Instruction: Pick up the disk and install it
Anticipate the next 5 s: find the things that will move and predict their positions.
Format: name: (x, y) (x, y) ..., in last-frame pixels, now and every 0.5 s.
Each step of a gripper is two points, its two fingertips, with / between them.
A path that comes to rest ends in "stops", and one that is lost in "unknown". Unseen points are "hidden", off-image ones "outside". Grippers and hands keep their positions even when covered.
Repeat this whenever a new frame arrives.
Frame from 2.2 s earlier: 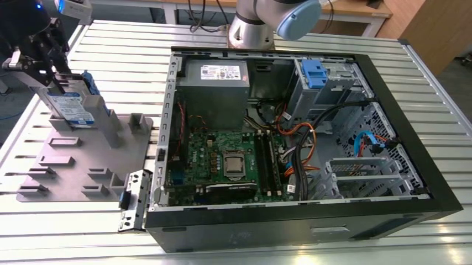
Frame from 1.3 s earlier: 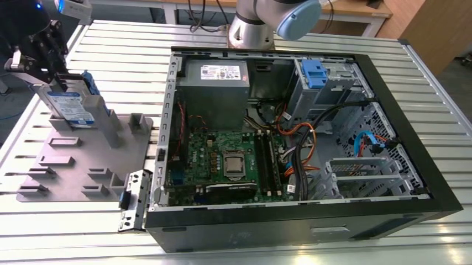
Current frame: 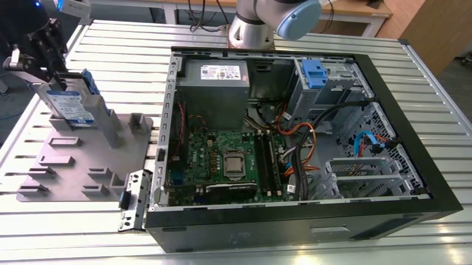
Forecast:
hard disk in blue caddy: (75, 101) (75, 101) (75, 101) (74, 100) (72, 97) (70, 94) (68, 91) (67, 90) (64, 85) (59, 78) (56, 73)
black robot gripper: (57, 88)/(60, 82) (57, 88)/(60, 82) (56, 87)/(60, 81) (56, 87)/(60, 81) (53, 83)/(57, 77) (51, 80)/(55, 74) (49, 77)/(53, 71) (48, 75)/(51, 69) (44, 70)/(48, 64) (39, 63)/(43, 57) (35, 56)/(38, 50)

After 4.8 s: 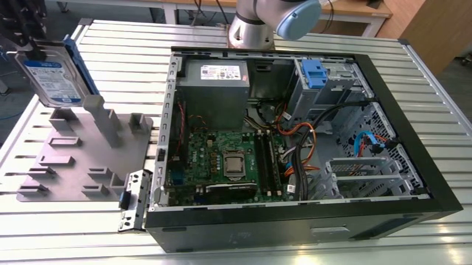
hard disk in blue caddy: (57, 74) (54, 70) (52, 66) (52, 66) (49, 60) (45, 53) (41, 46) (39, 44) (38, 42) stops
black robot gripper: (36, 58)/(40, 52) (32, 53)/(36, 47) (29, 48)/(33, 43) (29, 48)/(33, 42) (25, 41)/(29, 35) (20, 33)/(24, 27) (15, 25)/(19, 19) (13, 22)/(17, 16) (12, 20)/(16, 14) (11, 18)/(14, 13) (10, 17)/(13, 11)

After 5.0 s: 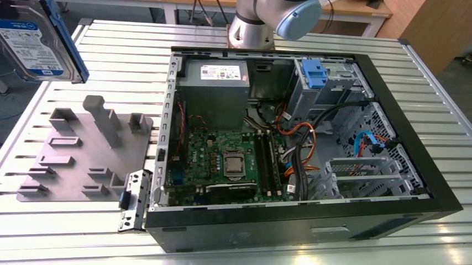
hard disk in blue caddy: (37, 40) (34, 35) (31, 29) (27, 22) (24, 16) (24, 15) (24, 15) (26, 15) (32, 16) (40, 16) (48, 16)
black robot gripper: (10, 17)/(13, 11) (6, 11)/(10, 6) (3, 5)/(6, 2) outside outside outside outside outside outside outside outside

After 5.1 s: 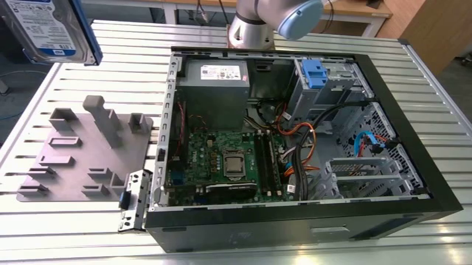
hard disk in blue caddy: (49, 16) (59, 17) (69, 18) (79, 19) (90, 19) (102, 20) (113, 20) (124, 21) (136, 22) (146, 22) (157, 23)

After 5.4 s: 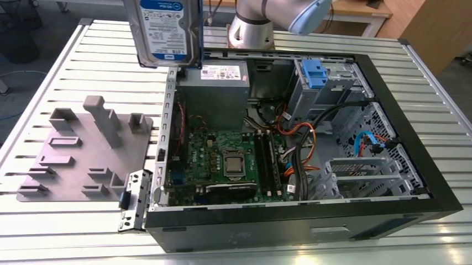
hard disk in blue caddy: (166, 24) (178, 24) (190, 25) (202, 25) (214, 26) (227, 27) (239, 28) (251, 29) (261, 30) (270, 30) (274, 31)
black robot gripper: outside outside outside outside (216, 2)/(216, 0) (230, 3)/(229, 0) (243, 4)/(242, 0) (256, 5)/(255, 0) (268, 5)/(266, 0) (278, 6)/(276, 0) (282, 6)/(281, 0)

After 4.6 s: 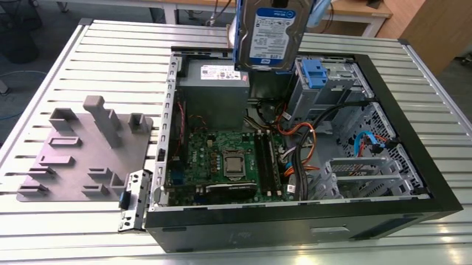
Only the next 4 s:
hard disk in blue caddy: (272, 30) (275, 31) (277, 31) (277, 31) (277, 32) (277, 33) (278, 36) (278, 38) (279, 41)
black robot gripper: (280, 6)/(278, 0) (283, 6)/(281, 0) (285, 7)/(283, 1) (285, 7)/(283, 1) (285, 8)/(284, 2) (286, 9)/(284, 3) (286, 12)/(285, 5) (287, 14)/(285, 8) (288, 16)/(286, 10)

